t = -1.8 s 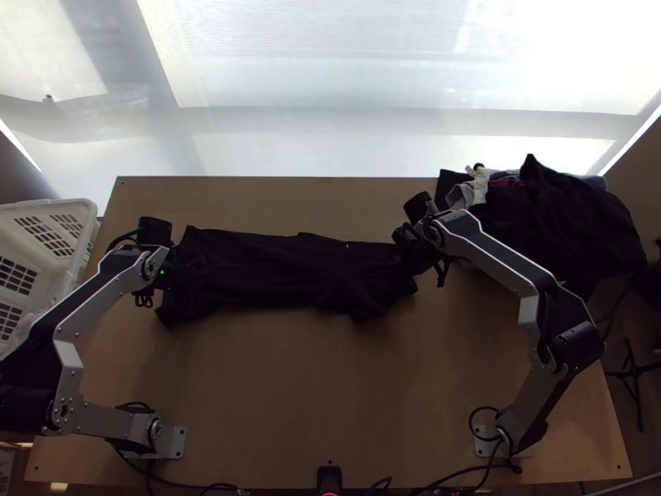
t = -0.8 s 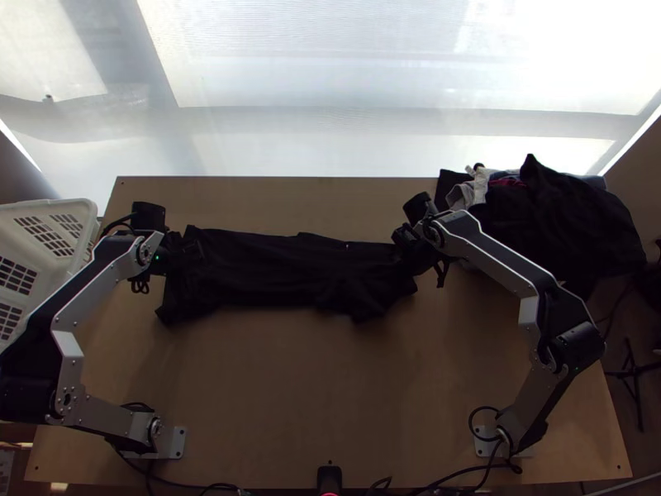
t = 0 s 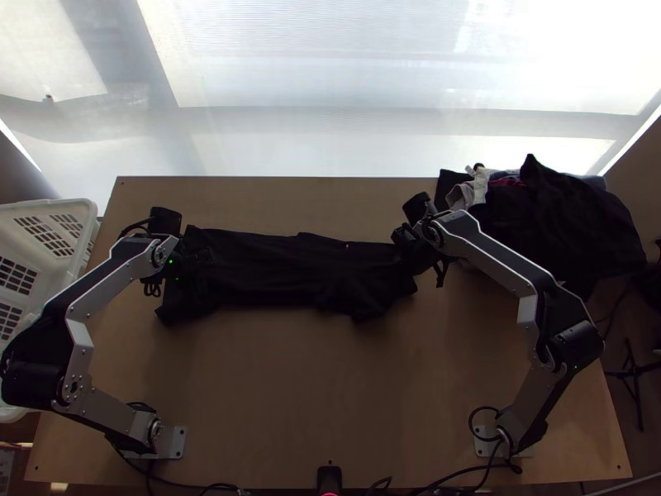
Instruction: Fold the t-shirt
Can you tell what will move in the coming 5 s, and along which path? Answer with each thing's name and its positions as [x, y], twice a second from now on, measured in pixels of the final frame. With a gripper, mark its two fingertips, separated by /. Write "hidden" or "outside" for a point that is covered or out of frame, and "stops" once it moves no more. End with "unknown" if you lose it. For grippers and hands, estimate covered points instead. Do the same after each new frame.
robot's left gripper: [201, 267]/[207, 293] [201, 266]/[203, 270] [197, 267]/[197, 267] [187, 245]/[187, 246] [188, 253]/[190, 257] [187, 264]/[188, 266] [178, 272]/[192, 298] [182, 281]/[182, 281] [166, 266]/[166, 266] [139, 278]/[139, 278] [136, 281]/[136, 281]
robot's right gripper: [391, 280]/[396, 277] [390, 280]/[395, 277] [390, 281]/[395, 278] [390, 282]/[395, 279] [389, 283]/[394, 280] [389, 284]/[394, 281] [389, 284]/[394, 281] [389, 284]/[395, 281] [395, 280]/[400, 277] [407, 297]/[420, 287] [366, 294]/[383, 279]

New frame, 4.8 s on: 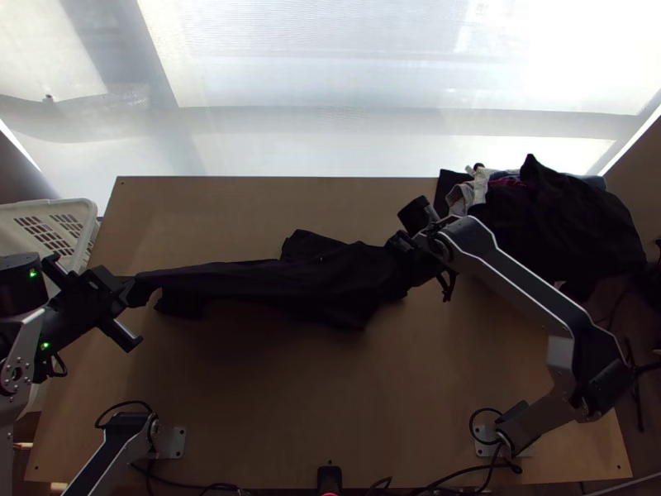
black t-shirt: [286, 283] [286, 283] [286, 285] [289, 295] [292, 309] [292, 296] [295, 272] [302, 275] [303, 285] stops
robot's left gripper: [138, 280]/[138, 280] [134, 282]/[134, 282] [130, 282]/[130, 282] [118, 298]/[118, 298] [31, 302]/[31, 302] [48, 254]/[48, 254] [140, 185]/[140, 185] [181, 199]/[181, 199] [187, 228]/[187, 228] [198, 261]/[198, 261] [179, 247]/[206, 265]
robot's right gripper: [378, 297]/[396, 282] [360, 299]/[376, 285] [373, 293]/[374, 293] [421, 297]/[421, 297] [521, 296]/[521, 295] [496, 244]/[496, 244] [426, 180]/[426, 180] [402, 196]/[402, 196] [411, 223]/[411, 223] [411, 249]/[414, 248] [404, 256]/[430, 245]

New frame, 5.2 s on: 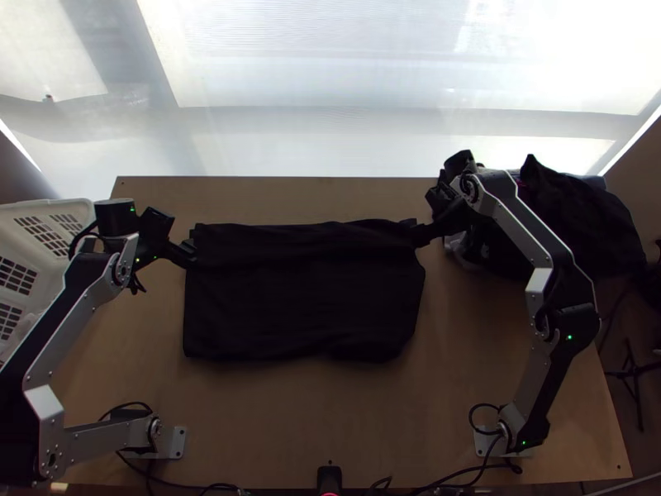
robot's left gripper: [164, 227]/[196, 246] [178, 306]/[195, 341] [196, 322]/[205, 359] [205, 340]/[211, 377] [212, 342]/[218, 376] [213, 336]/[217, 356] [209, 334]/[209, 334] [184, 338]/[184, 338] [198, 304]/[198, 304] [218, 279]/[218, 279] [221, 266]/[224, 276]
robot's right gripper: [409, 245]/[437, 234] [399, 314]/[422, 290] [390, 367]/[406, 334] [383, 372]/[400, 340] [383, 366]/[401, 334] [383, 356]/[398, 330] [387, 340]/[388, 339] [409, 362]/[409, 362] [408, 308]/[408, 307] [411, 289]/[412, 289] [401, 285]/[409, 277]

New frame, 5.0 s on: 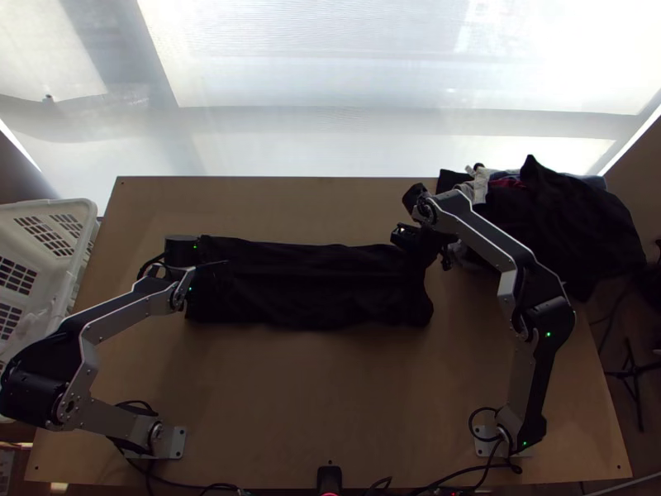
robot's left gripper: [221, 266]/[224, 276] [204, 247]/[215, 279] [163, 224]/[182, 255] [150, 243]/[177, 270] [200, 288]/[214, 325] [230, 309]/[232, 344] [230, 301]/[232, 333] [226, 288]/[230, 319] [224, 284]/[227, 313] [224, 288]/[225, 294] [227, 269]/[227, 270]
robot's right gripper: [401, 285]/[409, 277] [396, 290]/[416, 269] [406, 284]/[428, 262] [392, 287]/[411, 267] [363, 279]/[363, 279] [355, 285]/[355, 285] [354, 284]/[354, 284] [352, 284]/[352, 284] [352, 289]/[352, 289] [352, 289]/[352, 289] [361, 258]/[361, 258]

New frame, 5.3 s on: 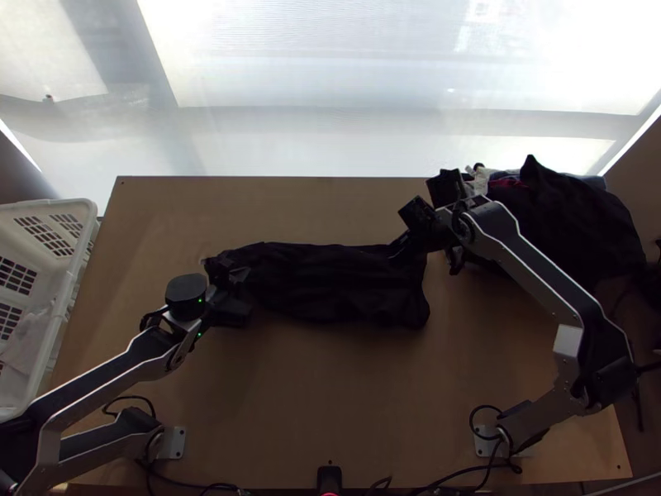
black t-shirt: [323, 283] [353, 281] [369, 283] [371, 286] stops
robot's left gripper: [250, 273]/[249, 274] [319, 250]/[318, 250] [385, 263]/[384, 263] [408, 277]/[389, 291] [409, 280]/[385, 303] [361, 246]/[352, 281] [325, 270]/[325, 270] [338, 282]/[338, 282] [329, 294]/[329, 294] [322, 291]/[322, 291] [323, 291]/[323, 291]
robot's right gripper: [385, 248]/[385, 248] [420, 250]/[420, 250] [452, 248]/[452, 248] [466, 254]/[466, 254] [470, 255]/[470, 255] [467, 258]/[467, 258] [416, 260]/[416, 260] [369, 254]/[369, 254] [349, 257]/[349, 257] [353, 276]/[353, 276] [421, 276]/[421, 276]

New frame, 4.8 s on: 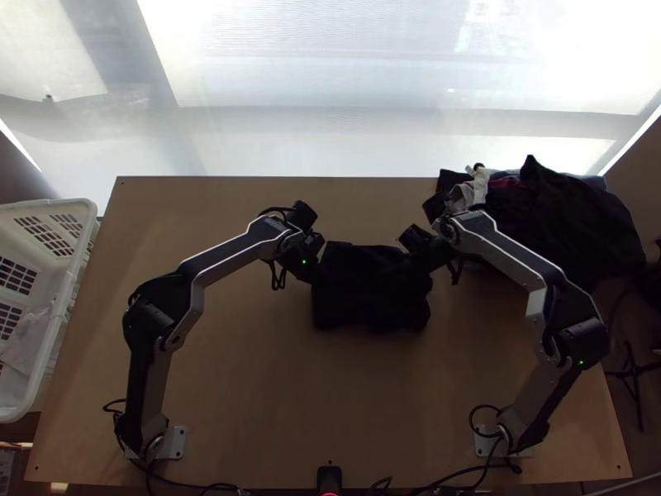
robot's left gripper: [323, 292]/[323, 292] [324, 290]/[324, 290] [324, 291]/[324, 291] [324, 291]/[324, 291] [321, 289]/[323, 290] [315, 267]/[337, 278] [221, 212]/[250, 223] [135, 215]/[171, 220] [119, 231]/[155, 235] [112, 235]/[147, 239] [110, 239]/[144, 242]
robot's right gripper: [391, 280]/[391, 280] [454, 258]/[454, 258] [407, 259]/[407, 259] [383, 303]/[383, 303] [417, 331]/[417, 331] [418, 341]/[435, 322] [373, 351]/[386, 311] [337, 349]/[344, 310] [335, 336]/[337, 300] [340, 320]/[341, 287] [349, 308]/[351, 279]

